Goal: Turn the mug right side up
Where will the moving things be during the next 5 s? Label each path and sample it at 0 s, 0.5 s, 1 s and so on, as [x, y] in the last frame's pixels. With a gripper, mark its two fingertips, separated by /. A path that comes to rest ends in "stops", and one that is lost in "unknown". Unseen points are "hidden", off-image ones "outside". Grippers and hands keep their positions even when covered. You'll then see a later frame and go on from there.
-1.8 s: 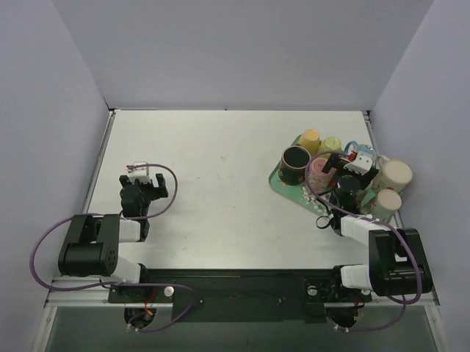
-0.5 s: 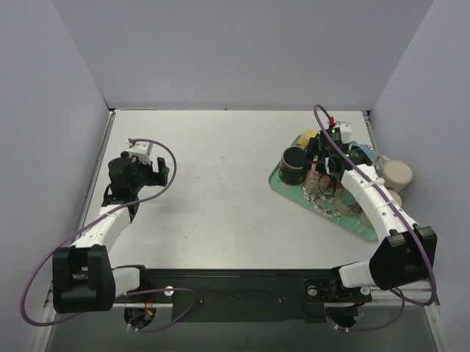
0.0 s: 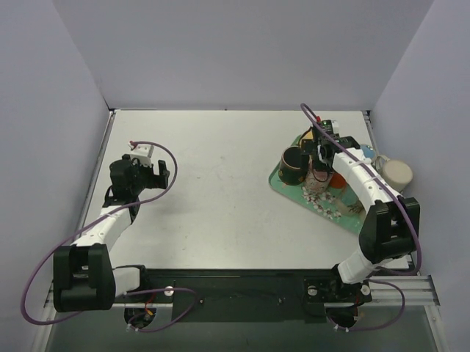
pink patterned mug: [318, 177] [318, 177] [318, 179] [316, 182] [296, 176] [274, 165] [266, 158] [263, 152] [256, 147] [237, 150] [178, 178]
robot's left gripper: [146, 168]/[169, 171] [146, 167]/[169, 171] [148, 168]/[171, 173] [160, 162]/[179, 169] [191, 162]/[203, 171] [231, 167]/[236, 172] [247, 177]/[251, 176] [251, 169]/[249, 165] [254, 165]/[252, 162] [242, 156]/[244, 155] [179, 184]/[181, 186]
robot's right gripper: [309, 169]/[335, 170] [309, 174]/[334, 174] [311, 172]/[332, 172] [312, 177]/[335, 178] [297, 176]/[319, 175] [273, 158]/[295, 158] [267, 154]/[289, 154] [266, 145]/[287, 148] [256, 143]/[274, 147] [257, 145]/[275, 152] [266, 163]/[288, 165]

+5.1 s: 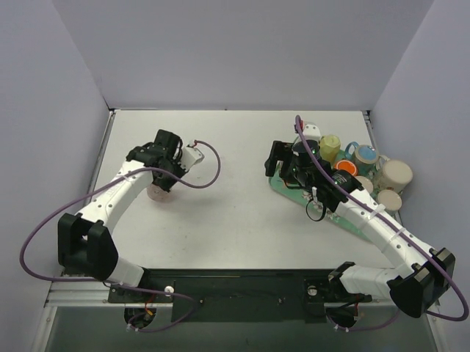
cream and green mug: [354, 197] [354, 197] [354, 197] [354, 197] [354, 197] [352, 197] [341, 194] [333, 192] stops
robot's left gripper: [168, 185]/[170, 187] [159, 188]/[161, 190] [150, 176]/[162, 190] [163, 162]/[177, 178] [178, 172]/[190, 187] [179, 173]/[191, 189] [181, 174]/[192, 190] [181, 174]/[192, 190] [184, 177]/[194, 193] stops
robot's right gripper: [266, 164]/[289, 166] [284, 161]/[309, 166] [305, 159]/[330, 166] [337, 163]/[360, 171] [347, 175]/[369, 181] [329, 177]/[349, 183] [311, 171]/[329, 176] [338, 165]/[359, 177] [355, 176]/[363, 197] [360, 185]/[359, 205] [353, 185]/[352, 201]

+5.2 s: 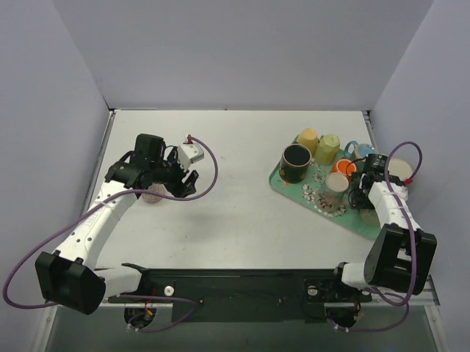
cream and green mug: [333, 192] [333, 192] [331, 191] [325, 188] [325, 188] [320, 191] [316, 192] [316, 190] [307, 187] [267, 197] [250, 204]
robot's left gripper: [185, 175]/[196, 191] [185, 175]/[196, 191] [185, 175]/[196, 190] [185, 175]/[196, 191] [185, 175]/[196, 191] [185, 175]/[196, 191] [185, 175]/[196, 191] [186, 176]/[197, 191] [193, 175]/[203, 191] [214, 170]/[219, 192] [233, 172]/[234, 194]
robot's right gripper: [352, 184]/[352, 200] [359, 170]/[361, 189] [349, 175]/[352, 193] [335, 172]/[338, 190] [337, 178]/[341, 195] [335, 185]/[336, 190] [328, 178]/[329, 180] [319, 174]/[320, 175] [303, 171]/[304, 171] [259, 196]/[259, 195] [238, 209]/[239, 208]

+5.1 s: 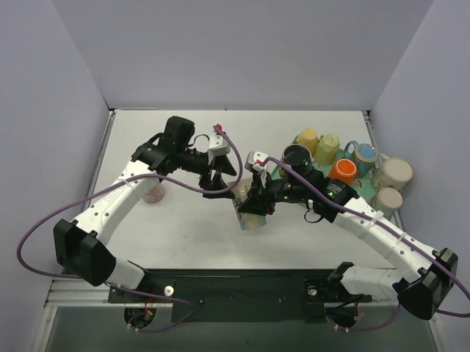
cream and green mug: [248, 205] [248, 208] [224, 191] [192, 175] [184, 165] stops
black mug with red interior: [295, 164] [295, 164] [295, 164] [295, 164] [295, 164] [295, 164] [296, 166] [302, 173] stops
robot's left gripper: [236, 174]/[235, 196] [239, 203]/[238, 205] [221, 194]/[222, 196] [194, 173]/[196, 174] [185, 164]/[193, 170] [180, 153]/[190, 162] [179, 159]/[189, 169] [179, 158]/[190, 168] [180, 161]/[190, 171] [180, 164]/[190, 174] [182, 166]/[192, 176]
robot's right gripper: [238, 209]/[238, 208] [239, 217]/[239, 215] [246, 199]/[259, 179] [282, 168]/[309, 165] [306, 154]/[334, 157] [292, 140]/[315, 144] [287, 150]/[306, 153] [296, 175]/[315, 177] [302, 158]/[326, 160] [290, 152]/[309, 152] [292, 156]/[306, 155]

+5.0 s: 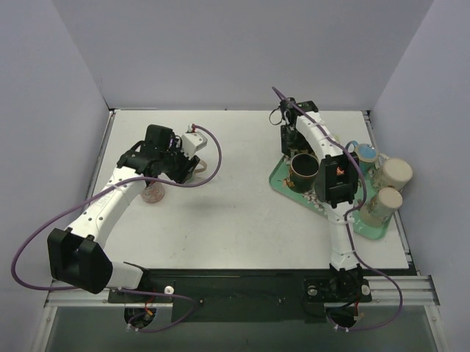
black mug with red interior: [303, 173] [299, 171] [295, 168] [284, 168] [258, 171] [241, 184] [231, 189] [187, 197] [151, 213] [145, 213] [144, 213]
robot's left gripper: [182, 166]/[192, 176] [182, 166]/[192, 176] [186, 168]/[195, 178] [195, 170]/[205, 184] [214, 157]/[221, 174] [226, 158]/[231, 174] [235, 192]/[235, 193] [188, 204]/[190, 206] [155, 220]/[157, 222] [147, 215]/[158, 226] [155, 181]/[168, 195]
robot's right gripper: [292, 156]/[306, 155] [297, 162]/[298, 161] [298, 150]/[300, 150] [291, 158]/[293, 157] [263, 164]/[264, 163] [248, 175]/[249, 173] [248, 172]/[250, 170] [256, 183]/[275, 171] [283, 175]/[305, 169] [324, 163]/[353, 170] [382, 179]/[406, 198]

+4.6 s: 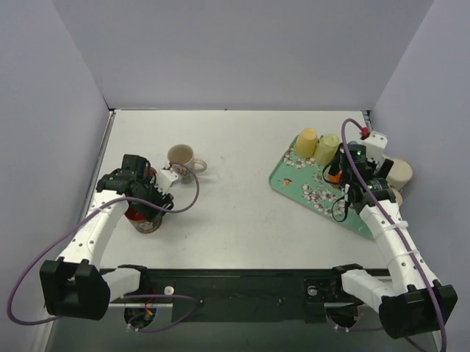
tall cream mug with blue seahorse: [381, 207] [380, 207] [376, 206] [359, 201] [345, 200] [345, 199] [344, 200] [337, 196] [320, 186] [279, 176] [266, 177]
robot's left gripper: [147, 206]/[159, 218] [157, 183]/[170, 196] [161, 186]/[173, 200] [167, 185]/[179, 199] [175, 182]/[186, 197] [178, 181]/[188, 196] [178, 181]/[188, 196] [180, 182]/[189, 196] [194, 180]/[203, 193] [228, 166]/[233, 175] [250, 173]/[250, 177]
robot's right gripper: [344, 167]/[371, 178] [388, 184]/[410, 203] [380, 184]/[399, 203] [356, 187]/[373, 199] [337, 186]/[363, 197] [340, 173]/[363, 175] [349, 186]/[351, 185] [345, 181]/[347, 180] [328, 178]/[330, 178] [290, 161]/[291, 161] [271, 162]/[273, 161]

